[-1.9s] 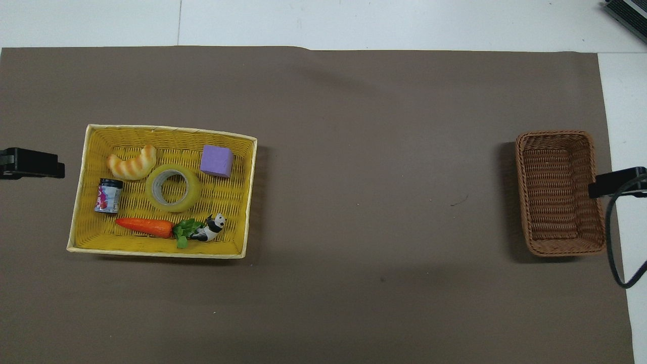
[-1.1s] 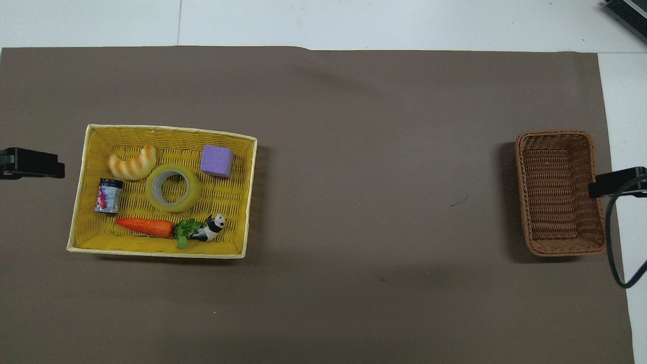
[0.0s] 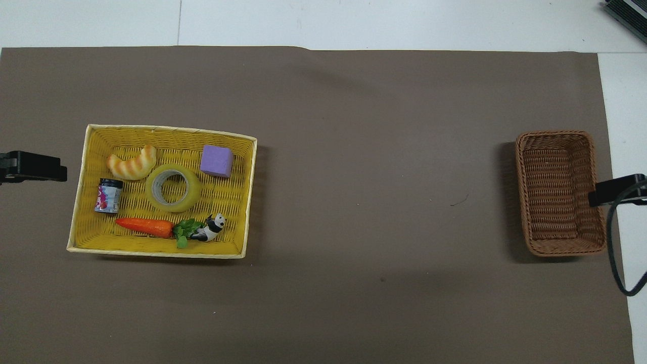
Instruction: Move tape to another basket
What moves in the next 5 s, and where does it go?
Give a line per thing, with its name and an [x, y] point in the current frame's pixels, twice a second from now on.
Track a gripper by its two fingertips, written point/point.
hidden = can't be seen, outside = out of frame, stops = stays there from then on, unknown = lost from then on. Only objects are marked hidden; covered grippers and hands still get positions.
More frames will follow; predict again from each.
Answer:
yellow tape roll: [173, 188] [173, 188] [173, 188] [173, 188] [173, 188] [171, 188] [162, 181] [164, 168] [236, 168] [326, 169] [359, 175]
robot's left gripper: [59, 173]/outside [68, 179]/[7, 183] [113, 183]/[63, 186] [147, 185]/[108, 188] [152, 186]/[129, 187] [154, 188]/[141, 189] [147, 184]/[139, 184] [123, 165]/[113, 167] [214, 172]/[206, 175] [306, 178]/[299, 182] [338, 184]/[330, 190]
robot's right gripper: outside/[595, 199] outside/[596, 205] outside/[596, 191] outside/[593, 189] [646, 181]/[588, 182] [643, 182]/[586, 184] [642, 182]/[585, 184] [591, 185]/[543, 181] [480, 191]/[436, 173] [414, 197]/[376, 175] [407, 197]/[370, 183]

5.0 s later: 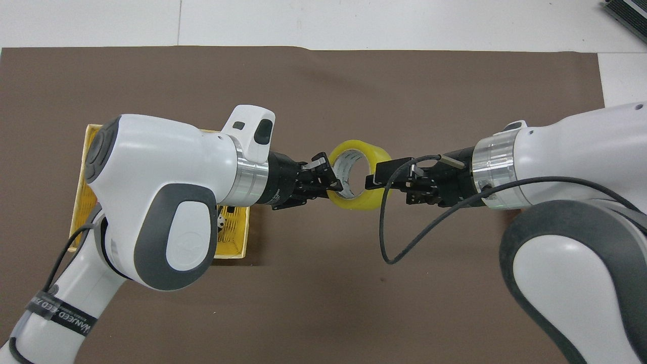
yellow tape roll: [359, 175] [372, 186] [381, 194] [387, 193] [397, 192] [432, 196] [550, 207] [587, 202] [582, 195] [571, 193] [563, 194]
robot's left gripper: [338, 184]/[330, 190] [355, 201]/[347, 206] [357, 203]/[348, 208] [363, 203]/[352, 211] [366, 182]/[329, 207] [271, 147]/[232, 170] [163, 145]/[109, 151] [69, 166]/[0, 169] [65, 174]/outside [58, 173]/outside [55, 175]/outside
robot's right gripper: [407, 197]/[370, 183] [406, 193]/[373, 177] [397, 194]/[378, 189] [397, 199]/[384, 196] [397, 198]/[397, 198] [430, 198]/[430, 198] [571, 207]/[571, 207] [597, 202]/[597, 202] [592, 197]/[592, 197] [574, 193]/[574, 193] [571, 193]/[566, 193]

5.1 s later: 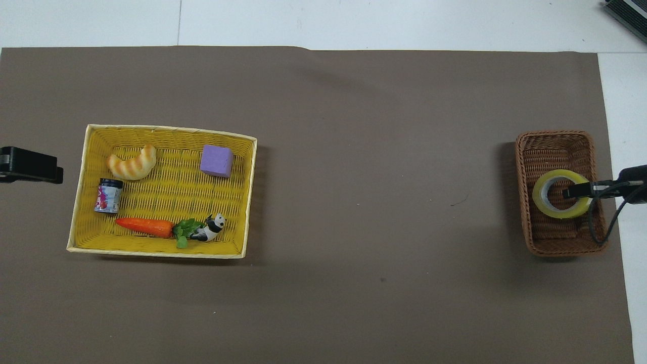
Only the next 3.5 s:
robot's right gripper: [573, 193]/[564, 193] [588, 190]/[563, 190] [593, 158]/[563, 164] [598, 136]/[557, 145] [630, 153]/[582, 155] outside/[626, 183] outside/[619, 200] outside/[621, 196]

